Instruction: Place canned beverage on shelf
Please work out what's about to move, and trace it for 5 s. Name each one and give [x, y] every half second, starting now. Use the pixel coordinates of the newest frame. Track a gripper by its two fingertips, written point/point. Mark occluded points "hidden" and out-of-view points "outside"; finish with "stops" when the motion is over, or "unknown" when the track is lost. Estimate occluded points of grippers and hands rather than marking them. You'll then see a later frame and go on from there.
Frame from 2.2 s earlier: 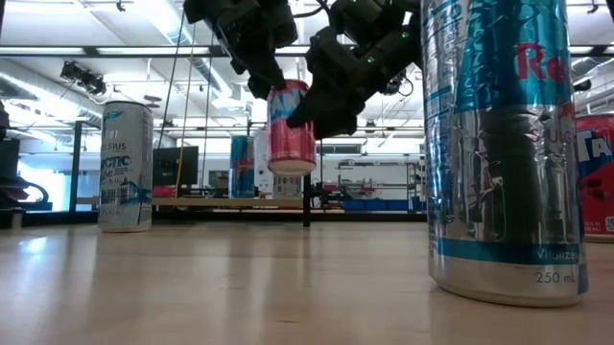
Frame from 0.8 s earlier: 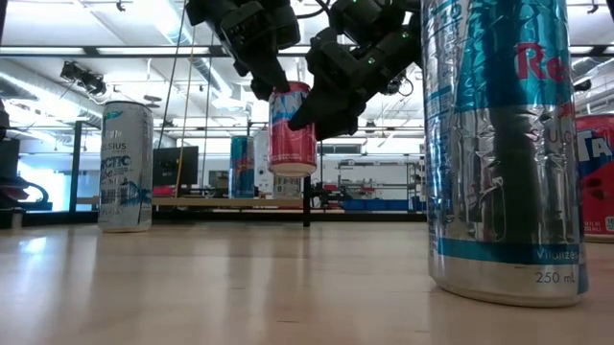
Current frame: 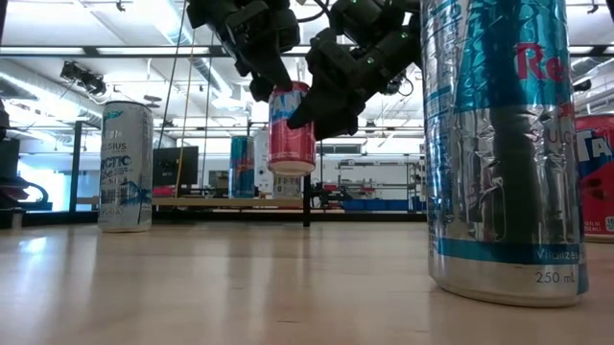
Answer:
red Fanta can: [291, 128] [292, 130] [292, 129] [292, 131] [295, 133] [295, 130] [297, 134] [296, 132] [296, 132] [297, 135] [297, 140]
robot's left gripper: [295, 109]/[291, 86] [294, 111]/[295, 87] [305, 106]/[306, 85] [299, 111]/[300, 88] [308, 110]/[308, 89] [329, 90]/[330, 69] [303, 113]/[302, 93] [299, 114]/[297, 93] [297, 117]/[296, 98] [288, 125]/[285, 105] [286, 127]/[284, 107]

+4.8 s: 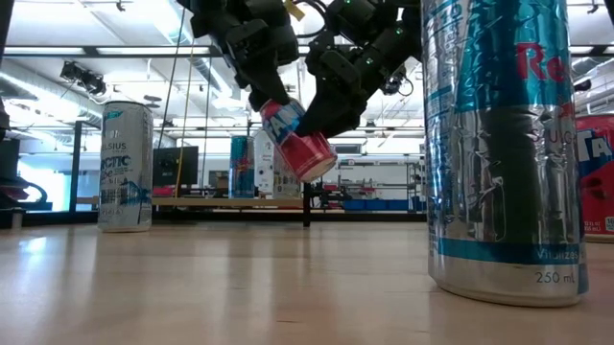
red Fanta can: [297, 140] [294, 138] [283, 137] [272, 143] [256, 150] [236, 159] [241, 180] [244, 180] [241, 181] [239, 181] [236, 182]
robot's left gripper: [289, 125]/[286, 106] [286, 127]/[285, 107] [271, 134]/[270, 112] [271, 132]/[271, 108] [260, 134]/[259, 110] [248, 139]/[246, 121] [250, 164]/[251, 153] [257, 158]/[260, 146] [255, 159]/[256, 145] [254, 158]/[257, 140] [246, 161]/[249, 145]
robot's right gripper: [297, 130]/[305, 141] [295, 129]/[304, 139] [287, 119]/[295, 130] [278, 101]/[288, 115] [283, 111]/[291, 122] [297, 88]/[304, 100] [303, 89]/[309, 100] [305, 92]/[311, 101] [326, 33]/[330, 46] outside outside

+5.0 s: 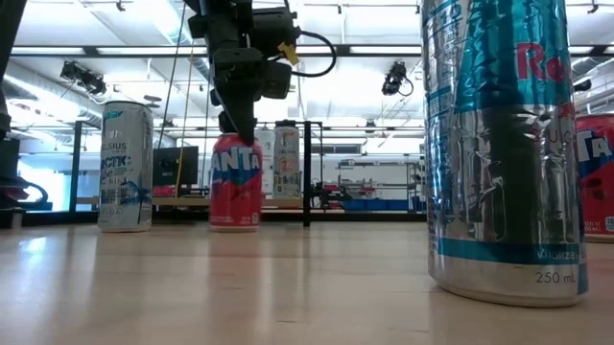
red Fanta can: [236, 182] [227, 182] [223, 183] [218, 183] [208, 160] [199, 150] [189, 148] [195, 167] [205, 165] [203, 166] [200, 167]
robot's left gripper: [246, 161]/[249, 145] [232, 172]/[233, 158] [231, 175]/[227, 161] [226, 172]/[223, 162] [226, 142]/[224, 131] [216, 132]/[220, 122] [197, 137]/[203, 131] [204, 159]/[209, 152] [211, 153]/[217, 147] [205, 153]/[212, 146] [205, 155]/[212, 149]
robot's right gripper: outside outside outside outside outside outside outside outside outside/[385, 2] stops

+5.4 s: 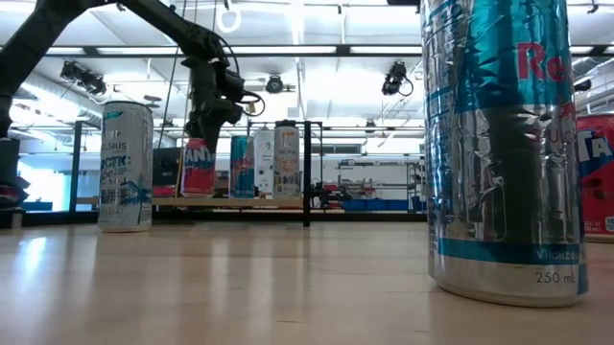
robot's left gripper: [203, 157]/[212, 151] [202, 157]/[211, 151] [201, 157]/[210, 151] [199, 158]/[208, 151] [203, 158]/[212, 151] [204, 158]/[214, 152] [204, 158]/[214, 152] [205, 158]/[214, 152] [205, 158]/[214, 152] [204, 158]/[216, 151] [204, 137]/[218, 128]

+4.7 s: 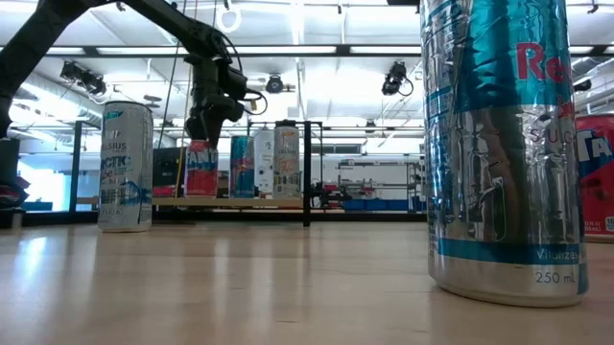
robot's left gripper: [201, 155]/[213, 146] [205, 126]/[221, 117] [219, 104]/[234, 86] [224, 94]/[233, 75] [169, 95]/[172, 71] [139, 119]/[141, 97] [139, 125]/[138, 103] [144, 125]/[144, 98] [124, 140]/[125, 116] [131, 147]/[130, 125] [134, 147]/[133, 126]
robot's right gripper: outside/[386, 4] outside/[386, 4] outside/[386, 4] outside outside outside outside outside outside outside outside

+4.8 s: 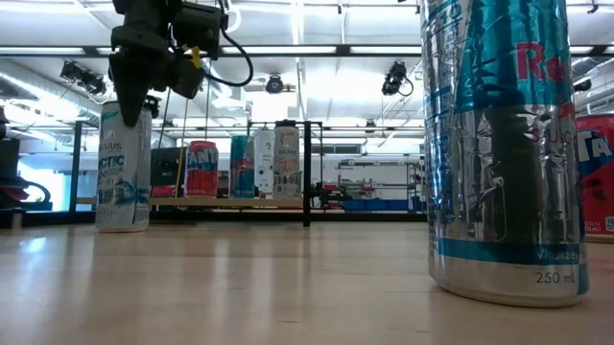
white and blue Celsius can: [124, 167] [123, 167] [131, 148] [153, 118] [148, 131] [162, 149] [160, 153] [156, 156] stops
robot's left gripper: [132, 147]/[133, 126] [132, 144]/[129, 125] [137, 127]/[133, 105] [153, 98]/[160, 84] [140, 111]/[159, 105] [158, 132]/[175, 127] [156, 133]/[171, 128] [154, 136]/[170, 131] [154, 139]/[170, 134] [153, 140]/[169, 135] [151, 147]/[167, 141]
robot's right gripper: outside outside outside outside/[355, 2] outside/[355, 11] [349, 11]/[350, 24] [349, 19]/[350, 33] [350, 24]/[352, 39] stops

